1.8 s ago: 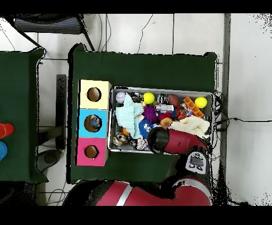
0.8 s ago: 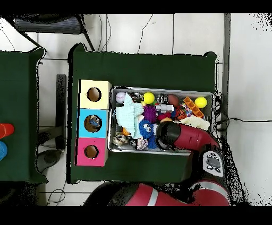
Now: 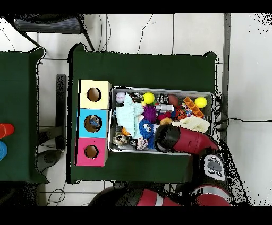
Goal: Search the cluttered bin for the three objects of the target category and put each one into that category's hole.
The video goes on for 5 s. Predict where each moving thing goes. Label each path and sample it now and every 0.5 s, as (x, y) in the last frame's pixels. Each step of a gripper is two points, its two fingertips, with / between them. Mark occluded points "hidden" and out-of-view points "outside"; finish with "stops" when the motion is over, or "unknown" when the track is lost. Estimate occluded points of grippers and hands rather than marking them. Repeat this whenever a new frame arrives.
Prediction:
gripper: (168, 140)/(173, 145) (166, 141)/(172, 146) (165, 144)/(170, 150) (164, 144)/(170, 150) (163, 144)/(169, 149) (163, 144)/(168, 149) (163, 143)/(169, 149) (163, 144)/(168, 148) (163, 144)/(168, 148) stops

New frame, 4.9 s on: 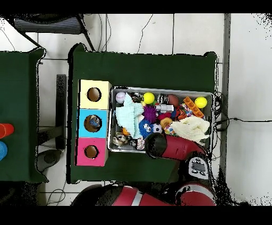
crumpled clear plastic: hidden hidden (159, 141) (159, 139) (158, 136) (158, 132) (157, 130) (155, 129) (151, 128) hidden hidden
gripper: (162, 144)/(166, 148) (161, 144)/(165, 148) (159, 144)/(164, 148) (158, 144)/(163, 148) (160, 139)/(165, 143) (162, 135)/(167, 140) (161, 134)/(166, 139) (158, 133)/(163, 137) (151, 132)/(156, 137) (142, 127)/(148, 131) (136, 120)/(141, 124)

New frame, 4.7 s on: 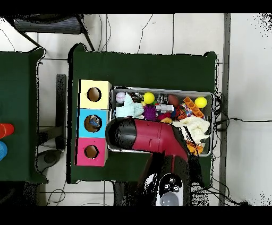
gripper: (139, 124)/(145, 129) (133, 117)/(139, 121) (126, 116)/(132, 120) (117, 116)/(123, 121) (108, 114)/(115, 118) (96, 114)/(102, 119) (91, 115)/(96, 120) (93, 116)/(98, 121) stops

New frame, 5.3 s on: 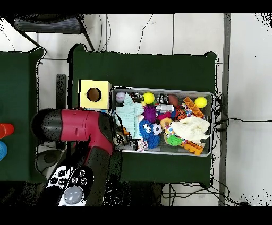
light blue cloth: (129, 115) (129, 115) (129, 115) (129, 115) (129, 115) (129, 115) (129, 115) (129, 115) (128, 116) (125, 117) (122, 119)
gripper: (93, 116)/(98, 121) (93, 117)/(99, 122) (94, 119)/(100, 125) (93, 119)/(100, 125) (99, 118)/(105, 124) (121, 108)/(126, 115) (139, 102)/(144, 109) (139, 113)/(144, 120) (135, 118)/(139, 124) (130, 119)/(135, 126) (123, 124)/(128, 130)

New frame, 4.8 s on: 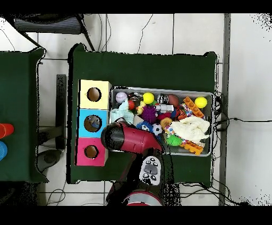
light blue cloth: (122, 118) (120, 121) (126, 118) (126, 118) (127, 118) (128, 117) (133, 115) (148, 113) (156, 113) (155, 113) (152, 114)
yellow ball: (149, 98) (149, 98) (149, 98) (149, 98) (149, 98) (149, 98) (149, 98) (153, 98) (157, 98) stops
red ball: (130, 104) (130, 104) (130, 104) (130, 104) (130, 104) (130, 104) hidden (146, 99) (147, 98) (145, 98) (143, 98)
green spiky ball: hidden (127, 115) hidden hidden hidden hidden (130, 111) (137, 109) (143, 108) (142, 108) (139, 108)
silver metal piece: (164, 108) (164, 108) (164, 108) (164, 108) (164, 108) (164, 108) (164, 108) (171, 109) (177, 109) (177, 109) hidden
gripper: (126, 122)/(131, 129) (119, 124)/(125, 131) (118, 120)/(123, 126) (118, 119)/(124, 126) (121, 119)/(126, 125) (124, 121)/(124, 121) (129, 119)/(129, 119) (153, 112)/(153, 112) (165, 110)/(165, 110) (160, 110)/(164, 115) (157, 110)/(162, 116)

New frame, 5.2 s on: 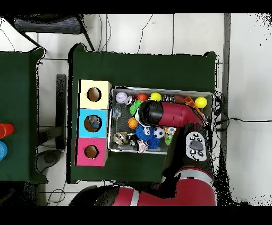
gripper: (155, 110)/(161, 116) (153, 106)/(159, 112) (150, 102)/(156, 108) (142, 104)/(148, 110) (133, 110)/(139, 115) (123, 114)/(129, 119) (118, 113)/(124, 118) (119, 107)/(125, 112) (119, 105)/(125, 110) (120, 106)/(126, 110) (123, 108)/(129, 112)

